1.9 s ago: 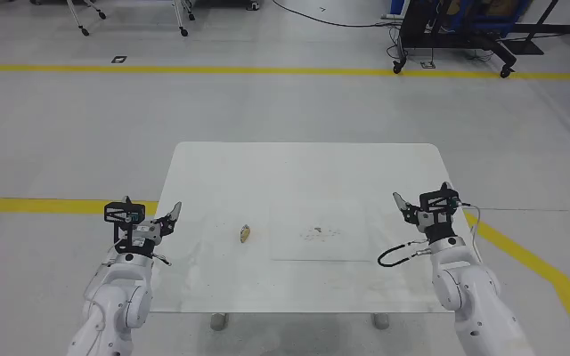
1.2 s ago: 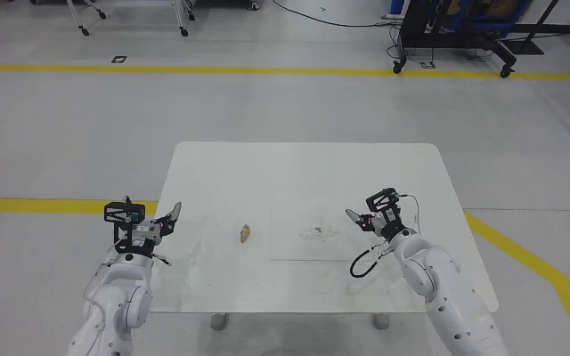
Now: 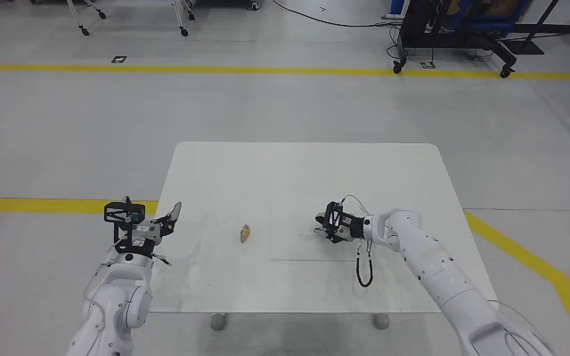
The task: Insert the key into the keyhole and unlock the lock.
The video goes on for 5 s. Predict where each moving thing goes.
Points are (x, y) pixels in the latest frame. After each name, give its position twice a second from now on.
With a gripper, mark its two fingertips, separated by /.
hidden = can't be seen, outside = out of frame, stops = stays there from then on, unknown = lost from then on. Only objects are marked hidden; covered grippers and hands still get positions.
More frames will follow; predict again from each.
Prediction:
small silver key: (318, 231) (317, 227) (317, 225) (322, 214) (330, 208) (316, 208) (308, 214) (305, 210) (303, 206) stops
robot's left gripper: (131, 198)/(188, 205) (131, 198)/(188, 205) (131, 198)/(188, 205) (131, 198)/(188, 205) (126, 202)/(182, 206) (238, 195)/(247, 200) (258, 199)/(252, 202) (289, 203)/(289, 216) (300, 209)/(303, 215) (294, 203)/(296, 207) (295, 204)/(297, 208)
robot's right gripper: (313, 234)/(317, 220) (315, 227)/(315, 227) (315, 226)/(315, 226) (320, 213)/(320, 212) (330, 203)/(330, 203) (319, 201)/(319, 200) (312, 207)/(312, 207) (308, 196)/(308, 195) (305, 196)/(305, 196) (309, 192)/(309, 192) (302, 194)/(302, 194)

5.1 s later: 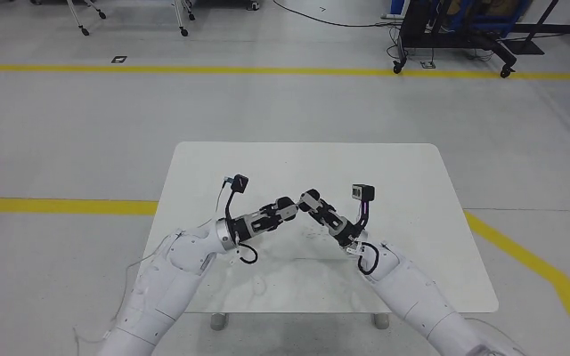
small silver key: (299, 203) (297, 203) (295, 199) (296, 199) (299, 221) (301, 228) (304, 224) (311, 215) (315, 211) stops
robot's left gripper: (296, 206)/(299, 209) (297, 207)/(297, 207) (293, 201)/(293, 201) (291, 202)/(292, 202) (298, 228)/(298, 228) (298, 228)/(298, 228) (299, 228)/(299, 228) (282, 210)/(294, 225) (241, 215)/(269, 251) (233, 226)/(260, 252) (241, 227)/(254, 238)
robot's right gripper: (302, 194)/(302, 194) (301, 196)/(301, 196) (307, 203)/(300, 197) (302, 216)/(304, 201) (307, 230)/(308, 215) (304, 227)/(304, 223) (303, 227)/(303, 227) (319, 211)/(319, 211) stops

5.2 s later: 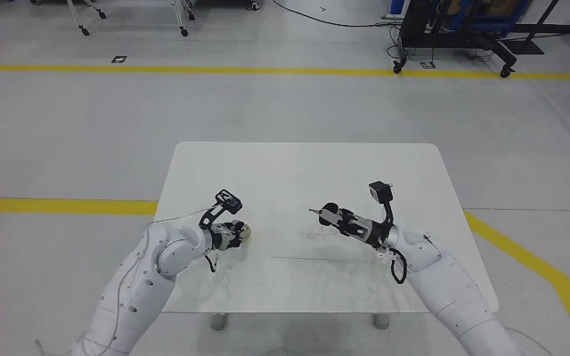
small silver key: (315, 211) (315, 211) (310, 206) (305, 201) (305, 193) (309, 186) (310, 191) (308, 201) (305, 208) stops
brass padlock: (245, 232) (245, 233) (257, 221) (269, 208) (276, 204) (279, 199) (282, 191) (289, 194) (291, 196) stops
robot's left gripper: (246, 231)/(249, 234) (248, 227)/(248, 228) (251, 212)/(251, 213) (277, 192)/(277, 192) (282, 201)/(282, 201) (285, 185)/(285, 185) (285, 191)/(285, 190) (296, 188)/(296, 188) stops
robot's right gripper: (319, 211)/(319, 211) (319, 211)/(319, 211) (319, 211)/(319, 211) (308, 199)/(308, 199) (306, 196)/(306, 196) (313, 187)/(313, 187) (309, 190)/(309, 190) (312, 205)/(312, 205) (307, 211)/(307, 211) (306, 207)/(306, 207) (305, 206)/(305, 206)

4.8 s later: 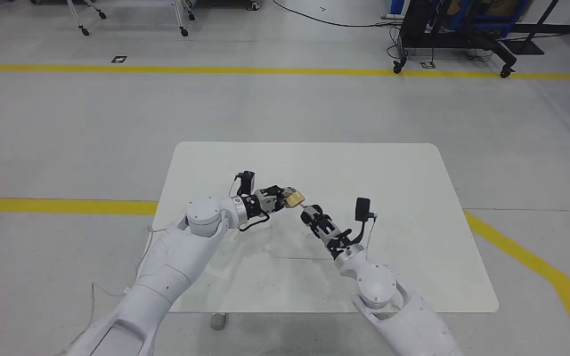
small silver key: (304, 207) (304, 207) (302, 205) (301, 196) (300, 197) (298, 198) (299, 198) (301, 198) (301, 200) (300, 203) (307, 219)
brass padlock: (293, 198) (296, 199) (294, 196) (293, 187) (293, 187) (293, 189) (294, 189) (295, 189) (297, 189) (296, 191) (302, 208)
robot's left gripper: (298, 192)/(298, 191) (299, 194)/(299, 193) (298, 191)/(298, 190) (295, 179)/(296, 179) (296, 179)/(296, 179) (297, 180)/(297, 180) (298, 180)/(298, 180) (302, 182)/(302, 181) (302, 181)/(302, 181) (300, 178)/(300, 178) (310, 198)/(310, 198)
robot's right gripper: (305, 206)/(305, 206) (304, 205)/(304, 205) (303, 197)/(307, 208) (314, 192)/(306, 217) (306, 198)/(304, 204) (302, 196)/(300, 203) (301, 199)/(300, 200) (306, 196)/(306, 197) (308, 196)/(308, 196) (312, 192)/(300, 208) (374, 178)/(364, 195)

